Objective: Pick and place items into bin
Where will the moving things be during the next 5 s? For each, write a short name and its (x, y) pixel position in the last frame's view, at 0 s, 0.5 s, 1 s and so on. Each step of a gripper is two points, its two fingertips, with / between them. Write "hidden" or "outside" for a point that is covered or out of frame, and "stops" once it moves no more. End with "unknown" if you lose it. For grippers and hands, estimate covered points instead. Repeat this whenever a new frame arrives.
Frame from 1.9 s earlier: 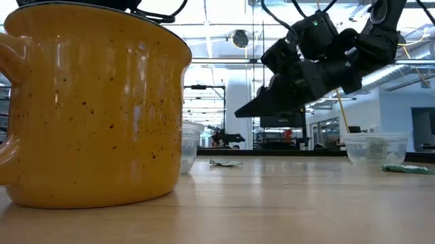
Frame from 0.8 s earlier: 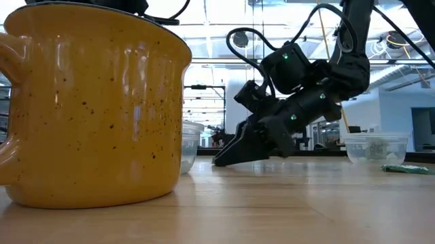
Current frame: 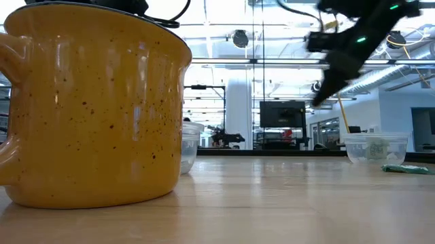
pale green tea packet: (319, 105) (357, 138) (375, 153) stops
pale green tea packet: hidden hidden hidden hidden hidden hidden hidden hidden hidden (334, 73) (328, 57)
robot's left gripper: (185, 106)/(181, 103) (185, 105)/(181, 103) (187, 103)/(183, 101) (189, 100)/(186, 97) (193, 94)/(189, 91) (194, 92)/(190, 91) (199, 85)/(194, 84) (197, 87)/(193, 85) (199, 85)/(194, 86) (204, 78)/(200, 79) (208, 77)/(206, 78)
robot's right gripper: (312, 102)/(312, 102) (368, 127)/(368, 126) (336, 83)/(334, 90) (351, 47)/(341, 63) (410, 63)/(402, 81) outside outside outside outside (370, 72)/(370, 72) (329, 38)/(329, 38)

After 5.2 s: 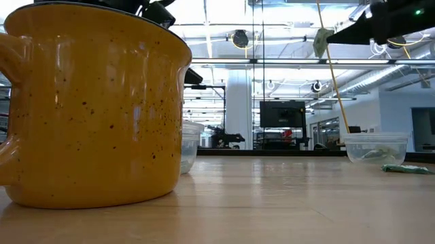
pale green tea packet: (322, 42) (311, 49) (330, 88) (352, 129) (367, 143) (372, 148) stops
dark green tea packet: (407, 169) (407, 169) (407, 169) (407, 169) (407, 169) (407, 169) (407, 169) (407, 169) (401, 169) (365, 167) (356, 167)
robot's left gripper: (209, 76)/(207, 76) (217, 55)/(216, 54) (219, 54)/(218, 53) (214, 67)/(213, 66) (211, 74)/(209, 74) (213, 69)/(212, 69) (213, 68)/(213, 67) (213, 69)/(213, 67) (213, 69)/(213, 67) (214, 67)/(213, 66) (214, 67)/(214, 64)
robot's right gripper: (329, 39)/(329, 39) (318, 46)/(318, 46) (335, 83)/(335, 83) (356, 117)/(356, 117) (368, 131)/(368, 131) (362, 124)/(362, 125) (360, 91)/(357, 100) (411, 115)/(411, 116) (407, 163)/(406, 163) (326, 149)/(326, 149) (275, 88)/(275, 88)

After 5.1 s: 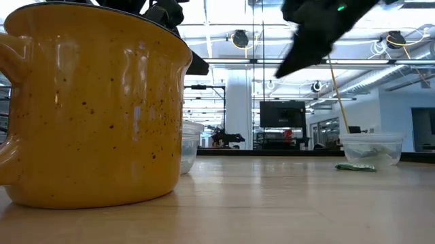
dark green tea packet: (356, 167) (325, 165) (294, 163) (281, 162) (280, 162) (281, 162) (282, 162) hidden hidden hidden hidden
robot's left gripper: (214, 67)/(214, 63) (213, 70)/(213, 65) (213, 69)/(212, 66) (215, 69)/(216, 65) (255, 98)/(258, 94) (272, 145)/(277, 143) (274, 157)/(279, 157) (270, 155)/(271, 155) (202, 91)/(202, 91) (170, 104)/(169, 103) (167, 99)/(166, 98)
robot's right gripper: (278, 76)/(278, 76) (369, 147)/(369, 147) (325, 158)/(325, 158) (260, 91)/(260, 91) (264, 51)/(264, 51) (265, 53)/(265, 53) (265, 54)/(265, 54) (265, 55)/(265, 55) (267, 58)/(267, 58) (266, 58)/(266, 58) (265, 53)/(265, 53)

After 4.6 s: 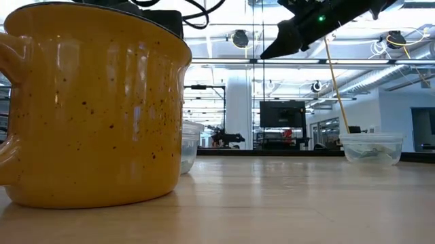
robot's left gripper: (169, 107)/(168, 106) (161, 89)/(160, 88) (125, 27)/(126, 26) (101, 69)/(102, 68) (127, 75)/(127, 73) (113, 55)/(113, 53) (93, 42)/(93, 40) (112, 39)/(109, 36) (107, 38)/(104, 35) (111, 61)/(108, 59) (111, 62)/(108, 60)
robot's right gripper: (266, 57)/(266, 57) (266, 49)/(266, 49) (287, 10)/(287, 10) (308, 16)/(308, 16) (319, 37)/(319, 37) (333, 44)/(333, 44) (334, 61)/(334, 61) (333, 63)/(333, 63) (334, 69)/(334, 69) (336, 82)/(336, 82) (335, 80)/(335, 80)

